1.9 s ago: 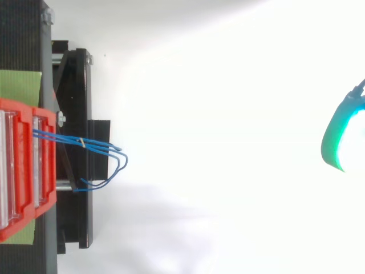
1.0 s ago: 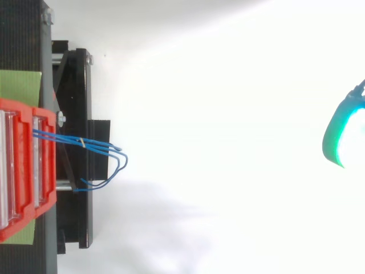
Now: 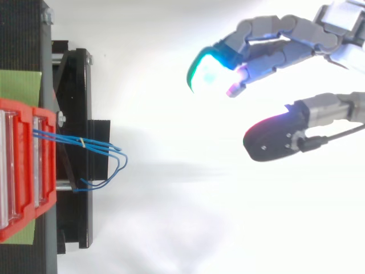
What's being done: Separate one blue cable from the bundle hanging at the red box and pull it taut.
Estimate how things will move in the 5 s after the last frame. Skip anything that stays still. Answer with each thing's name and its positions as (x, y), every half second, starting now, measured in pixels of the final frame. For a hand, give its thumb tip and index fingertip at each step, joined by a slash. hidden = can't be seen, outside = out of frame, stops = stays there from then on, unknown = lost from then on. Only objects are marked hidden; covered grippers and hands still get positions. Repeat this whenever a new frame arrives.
blue cable: (86, 140) (86, 140) (86, 140) (86, 140) (86, 149) (86, 169) (87, 176) (90, 186) (94, 194) (109, 193) (114, 191)
blue cable: (100, 152) (100, 152) (100, 152) (100, 152) (99, 159) (96, 178) (96, 184) (95, 193) (99, 201) (110, 199) (113, 196)
blue cable: (94, 154) (94, 154) (94, 154) (94, 154) (93, 160) (88, 178) (89, 185) (89, 194) (92, 202) (102, 200) (105, 196)
five-fingered robot hand: (245, 136)/(197, 94) (194, 143)/(154, 100) (142, 151)/(111, 107) (100, 164)/(75, 121) (99, 198)/(71, 157) (98, 220)/(73, 186) (95, 217)/(78, 200) (94, 214)/(81, 212) (98, 226)/(82, 219) (116, 237)/(99, 218) (117, 226)/(107, 217)

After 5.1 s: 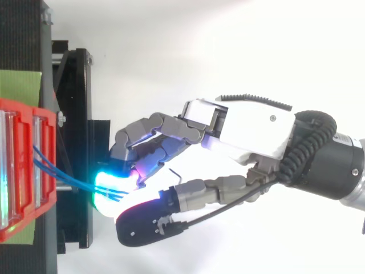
blue cable: (114, 191) (117, 192) (118, 189) (120, 181) (120, 179) (121, 178) (122, 174) (123, 166) (124, 160) (125, 157) (127, 150)
blue cable: (113, 195) (115, 196) (116, 193) (118, 186) (119, 184) (119, 184) (121, 179) (122, 170) (122, 164) (124, 161) (126, 153)
blue cable: (106, 196) (107, 196) (107, 193) (109, 185) (110, 183) (110, 184) (111, 179) (112, 171) (113, 166) (113, 166) (89, 178)
five-fingered robot hand: (116, 223)/(107, 216) (117, 228)/(109, 217) (121, 235)/(110, 216) (118, 219)/(114, 209) (118, 212)/(116, 207) (122, 217)/(118, 205) (132, 226)/(120, 201) (128, 199)/(122, 193) (127, 187)/(125, 188) (132, 185)/(128, 183) (143, 197)/(133, 176)

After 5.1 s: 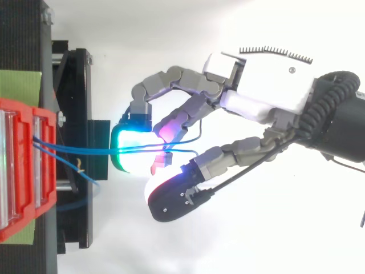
blue cable: (127, 148) (128, 152) (129, 154) (130, 154) (131, 149) (131, 141) (132, 137) (132, 134) (134, 130) stops
blue cable: (126, 152) (126, 155) (127, 157) (128, 158) (128, 154) (128, 147) (129, 144) (129, 143) (110, 167) (103, 158) (110, 148)
blue cable: (83, 180) (83, 171) (82, 167) (82, 167) (83, 164) (85, 160) (85, 158) (85, 156) (87, 155) stops
five-fingered robot hand: (145, 200)/(135, 174) (139, 174)/(134, 177) (137, 165)/(136, 177) (141, 167)/(139, 175) (148, 170)/(142, 170) (155, 173)/(144, 162) (156, 165)/(146, 157) (155, 154)/(148, 153) (164, 161)/(153, 149) (163, 142)/(159, 146) (159, 122)/(164, 146)

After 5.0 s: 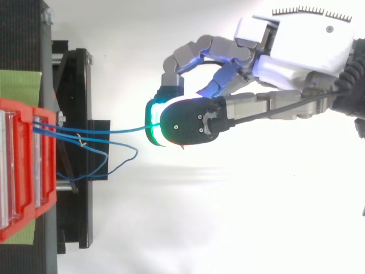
blue cable: (135, 130) (135, 131) (136, 136) (136, 136) (136, 136) (136, 136) (136, 137) (136, 137) (136, 139) (136, 142) (135, 144)
five-fingered robot hand: (159, 122)/(164, 146) (161, 123)/(167, 144) (164, 127)/(169, 144) (165, 126)/(170, 143) (166, 126)/(171, 143) (167, 127)/(172, 143) (167, 130)/(173, 144) (167, 132)/(175, 145) (167, 135)/(176, 147) (165, 139)/(174, 151) (161, 144)/(169, 154)

